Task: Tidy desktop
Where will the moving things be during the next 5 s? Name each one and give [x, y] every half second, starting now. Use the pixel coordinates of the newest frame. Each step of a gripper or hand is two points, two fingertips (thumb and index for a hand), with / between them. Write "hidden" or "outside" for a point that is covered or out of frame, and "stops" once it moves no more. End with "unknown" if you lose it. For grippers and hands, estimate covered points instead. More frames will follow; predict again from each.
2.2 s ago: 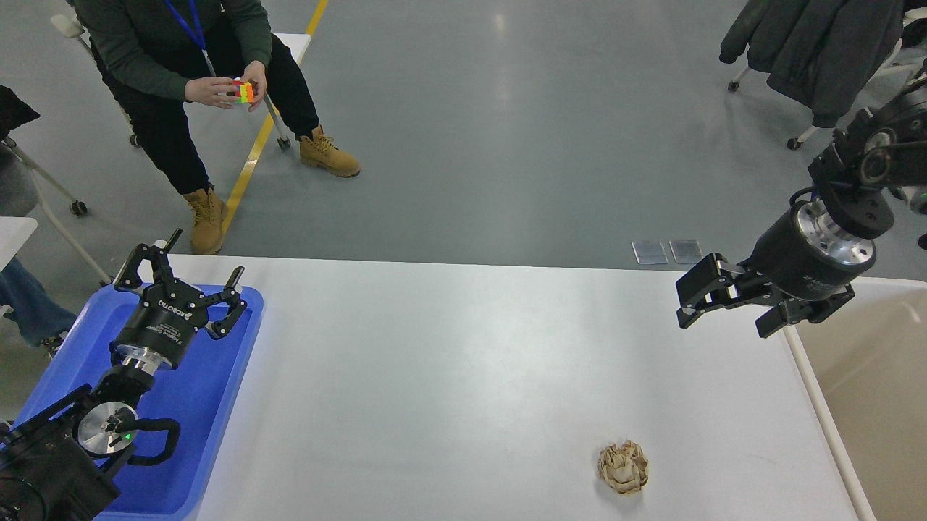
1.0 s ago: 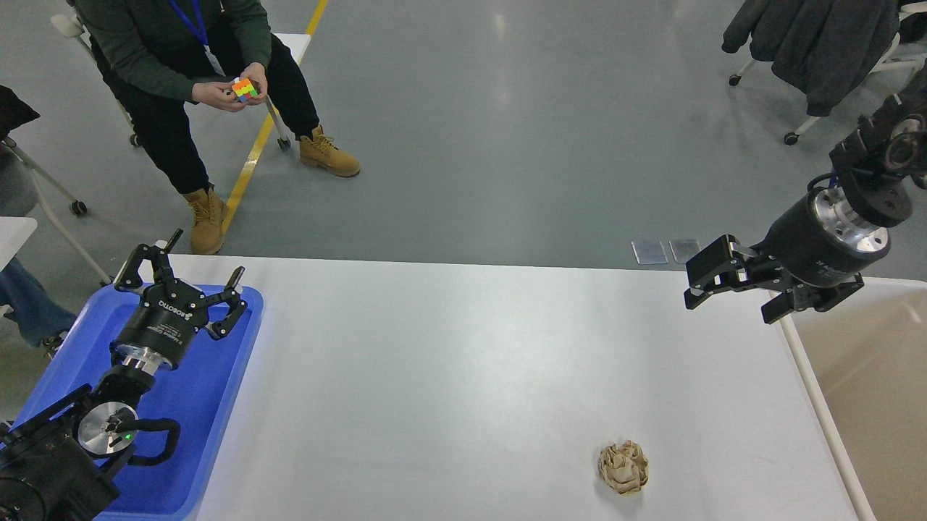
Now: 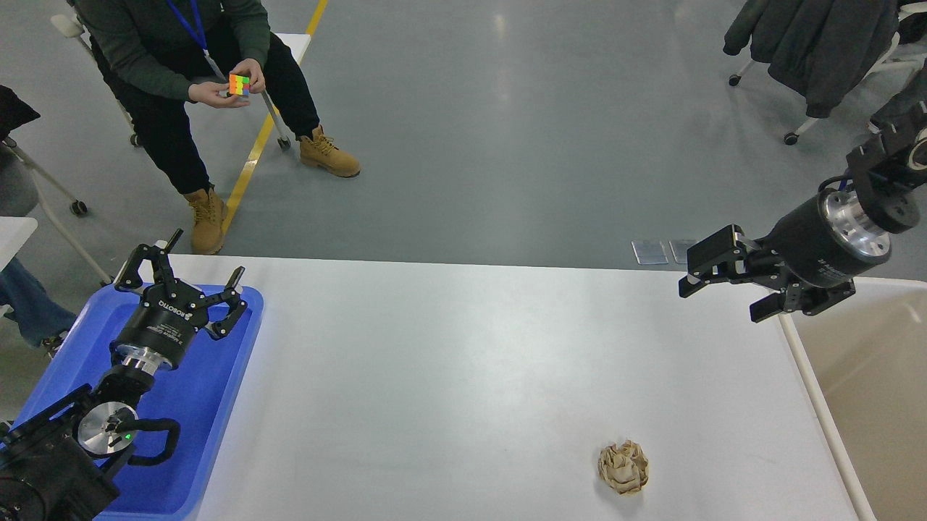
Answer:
crumpled brown paper ball: [623, 467] [623, 467] [623, 467] [623, 467] [623, 467] [621, 469] [622, 473] [631, 474] [651, 455] [692, 370] [723, 303]
hand on the right: [233, 71]/[251, 88] [237, 72]/[249, 91] [237, 74]/[251, 94] [243, 78]/[256, 96] [249, 82]/[260, 100] [246, 78]/[253, 99] stops
robot's right gripper: [674, 276]/[736, 301] [637, 332]/[700, 335] [594, 403]/[653, 402] [584, 437]/[642, 444] [575, 439]/[632, 446] [575, 449]/[631, 452] [581, 462]/[623, 457] [613, 466]/[613, 466] [629, 445]/[629, 445] [666, 346]/[666, 346] [690, 280]/[690, 280]

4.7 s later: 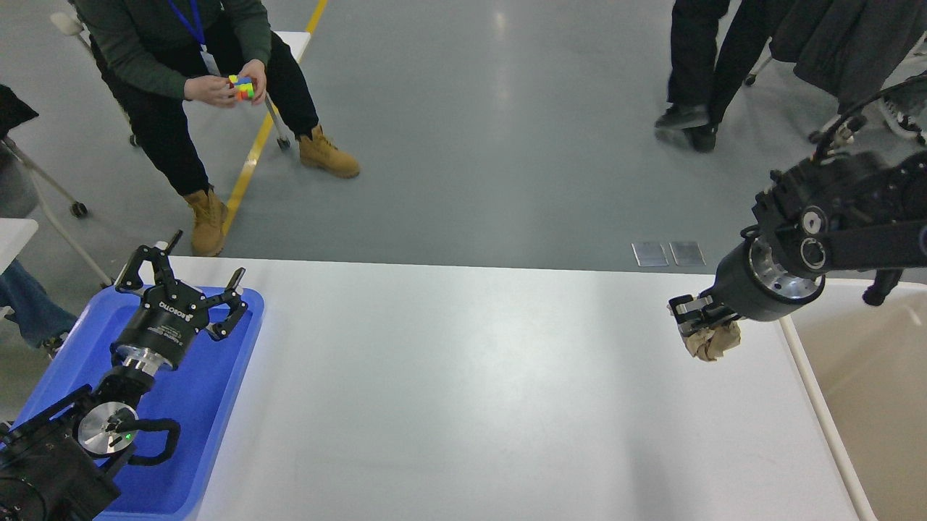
crumpled brown paper ball: [710, 333] [733, 281] [749, 262] [857, 268] [921, 294] [918, 352] [895, 396] [851, 419] hidden hidden hidden
hand on the left: [229, 80]/[237, 91] [224, 81]/[236, 101] [222, 80]/[236, 99] [227, 85]/[237, 109] [225, 88]/[237, 110] [225, 93]/[236, 109] [226, 91]/[240, 107] [230, 84]/[242, 106] [226, 89]/[238, 103] [231, 84]/[238, 98] [233, 82]/[240, 93]
robot's right gripper: [678, 314]/[678, 314] [697, 258]/[697, 258] [708, 242]/[708, 242] [815, 247]/[815, 247] [917, 277]/[917, 277] [924, 329]/[924, 329] [902, 357]/outside [898, 345]/outside outside outside outside/[921, 84]

